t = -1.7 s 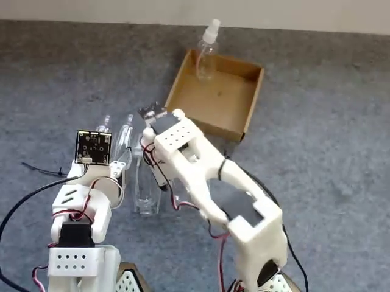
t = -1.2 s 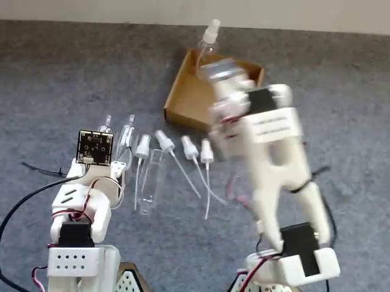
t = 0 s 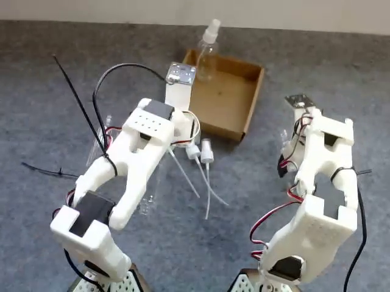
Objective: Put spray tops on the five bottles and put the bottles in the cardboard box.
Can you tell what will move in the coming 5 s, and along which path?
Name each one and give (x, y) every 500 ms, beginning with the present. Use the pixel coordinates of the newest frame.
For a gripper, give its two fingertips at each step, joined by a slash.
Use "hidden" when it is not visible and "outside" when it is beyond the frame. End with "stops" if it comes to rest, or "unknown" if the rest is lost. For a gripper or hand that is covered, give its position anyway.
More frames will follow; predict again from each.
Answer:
clear plastic bottle: (294, 158) (294, 158) (294, 158) (294, 158) hidden hidden hidden (308, 152) hidden hidden hidden
white spray top with tube: (199, 165) (193, 167) (188, 168) (182, 168) (175, 164) (168, 161) (161, 158) (156, 157) (152, 155) stops
white spray top with tube: (208, 171) (205, 171) (201, 170) stops
left gripper: (171, 140)/(193, 144) (175, 143)/(193, 146) (178, 147)/(193, 148) (180, 148)/(193, 149) (175, 142)/(188, 143) (169, 135)/(182, 138) (165, 130)/(178, 134) (161, 129)/(174, 132) (155, 127)/(169, 131) stops
right gripper: (283, 165)/(305, 158) (283, 165)/(305, 158) (283, 165)/(305, 158) (283, 165)/(306, 157) (283, 160)/(307, 152) (283, 155)/(309, 147) (285, 152)/(312, 144) (290, 151)/(316, 142) (294, 149)/(320, 142) (296, 154)/(323, 147) (299, 159)/(326, 153)

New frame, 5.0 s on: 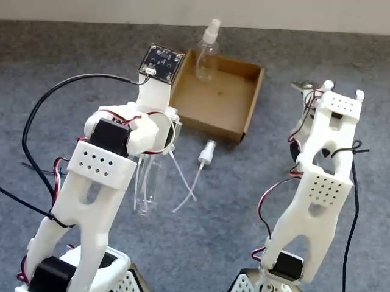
clear plastic bottle: hidden hidden hidden hidden hidden hidden (254, 144) (197, 160) (190, 169) (191, 172) (191, 173)
white spray top with tube: (152, 155) (151, 159) (151, 163) (148, 166) (147, 165) (154, 158) hidden (81, 86) (125, 80) (175, 87) (196, 92)
left gripper: (155, 127)/(169, 131) (155, 131)/(169, 134) (155, 134)/(168, 138) (152, 138)/(165, 141) (150, 139)/(163, 143) (147, 117)/(161, 121) (115, 67)/(131, 68) (72, 44)/(96, 44) (117, 42)/(142, 44) (175, 48)/(197, 53) (203, 50)/(224, 57)
right gripper: (299, 159)/(326, 153) (298, 161)/(326, 156) (297, 163)/(327, 159) (296, 164)/(323, 159) (297, 157)/(322, 152) (288, 141)/(312, 136) (238, 130)/(264, 122) (180, 156)/(204, 140) (169, 165)/(193, 147) (170, 168)/(193, 149) (170, 169)/(194, 150)

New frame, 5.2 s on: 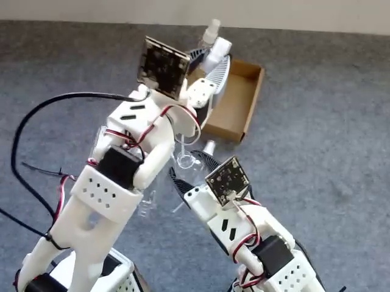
clear plastic bottle: (191, 173) (199, 171) (203, 168) (205, 166) (205, 165) (208, 167) (211, 169) (225, 149) (172, 113) (170, 124) (198, 114)
white spray top with tube: (199, 91) (201, 109) (202, 127) (202, 143) (203, 148) (207, 149) (211, 150) (229, 129) (169, 86) (165, 100) (197, 90)
left gripper: (208, 49)/(229, 56) (204, 75)/(225, 81) (199, 97)/(221, 104) (192, 114)/(216, 123) (171, 105)/(200, 113) (153, 101)/(183, 108) (135, 97)/(166, 102) (119, 125)/(152, 125) (133, 145)/(180, 159) (130, 144)/(175, 156) (128, 140)/(178, 150)
right gripper: (171, 169)/(194, 150) (179, 168)/(203, 148) (185, 167)/(209, 147) (186, 163)/(213, 145) (186, 162)/(214, 145) (190, 158)/(221, 145) (194, 154)/(227, 146) (207, 126)/(244, 124) (151, 97)/(183, 87) (148, 111)/(178, 100) (178, 95)/(209, 89)

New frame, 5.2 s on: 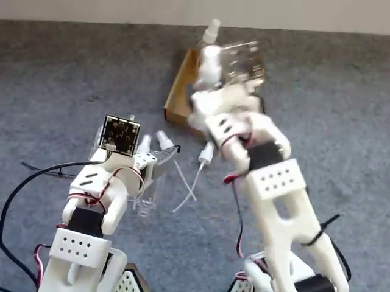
clear plastic bottle: (209, 109) (243, 71) (243, 69) (241, 71) (241, 71) hidden hidden hidden (245, 71) stops
white spray top with tube: (210, 86) (245, 52) (244, 53) (242, 55) (243, 56) (247, 57) hidden hidden (248, 57) stops
left gripper: (128, 139)/(179, 148) (129, 141)/(179, 151) (130, 142)/(179, 152) (130, 142)/(179, 152) (130, 142)/(179, 152) (130, 142)/(179, 152) (130, 142)/(179, 152) (129, 142)/(178, 151) (105, 148)/(150, 154) (48, 165)/(83, 162) (4, 178)/(30, 170)
right gripper: (190, 88)/(222, 84) (229, 53)/(257, 54) (231, 53)/(256, 53) (229, 54)/(255, 54) (229, 54)/(256, 54) (231, 55)/(263, 54) (233, 43)/(273, 43) (239, 28)/(283, 28) (231, 51)/(267, 46) (196, 126)/(214, 106) (163, 192)/(164, 161)

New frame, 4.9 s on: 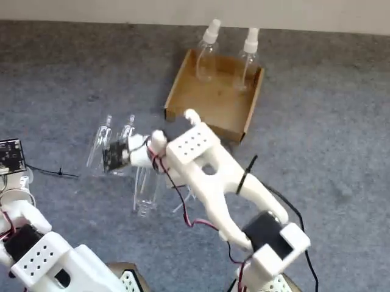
clear plastic bottle: (152, 182) (152, 188) (152, 204) (190, 169) (238, 144) (316, 157) (324, 160) (325, 159) (327, 162) (330, 165) (331, 166)
white spray top with tube: (174, 159) (174, 159) (174, 159) (174, 159) (174, 159) (174, 159) (174, 160) (174, 161) (171, 174) (168, 187) (165, 197)
left gripper: (3, 178)/(29, 169) (5, 179)/(33, 171) (5, 179)/(33, 171) (36, 176)/(67, 176) (73, 170)/(105, 177) (128, 152)/(157, 159) (155, 141)/(180, 143) (163, 144)/(176, 144) (167, 155)/(180, 157) (171, 167)/(183, 171) (173, 176)/(185, 182)
right gripper: (168, 186)/(171, 155) (155, 206)/(150, 178) (160, 211)/(151, 193) (188, 176)/(191, 158) (229, 151)/(243, 135) (305, 163)/(326, 153) (312, 165)/(333, 156) (313, 164)/(334, 155) (315, 168)/(337, 159) (318, 171)/(340, 163) (319, 172)/(341, 165)

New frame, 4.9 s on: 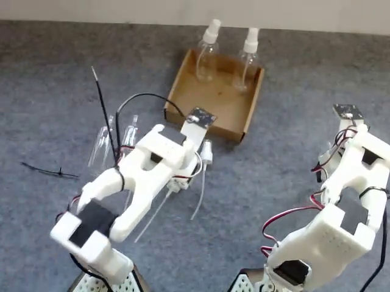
clear plastic bottle: (332, 168) (329, 161) (326, 155) hidden hidden (339, 123) (292, 128) (213, 138) (188, 151) (193, 163) (193, 164)
white spray top with tube: (166, 198) (161, 196) (157, 194) (157, 194) (157, 194) (157, 193) (145, 154) (130, 98) (165, 74) (186, 70) (191, 89)
left gripper: (174, 176)/(186, 182) (168, 174)/(180, 180) (163, 173)/(175, 178) (163, 173)/(175, 179) (163, 173)/(175, 179) (163, 172)/(175, 178) (149, 124)/(162, 128) (128, 59)/(151, 64) (167, 29)/(194, 37) (188, 24)/(218, 33) (188, 48)/(216, 57)
right gripper: (320, 174)/(342, 167) (313, 162)/(338, 157) (309, 153)/(336, 150) (312, 158)/(339, 156) (316, 155)/(343, 154) (323, 123)/(348, 120) (278, 103)/(305, 101) (196, 124)/(224, 116) (168, 140)/(194, 126) (171, 150)/(198, 135) (171, 150)/(198, 135)

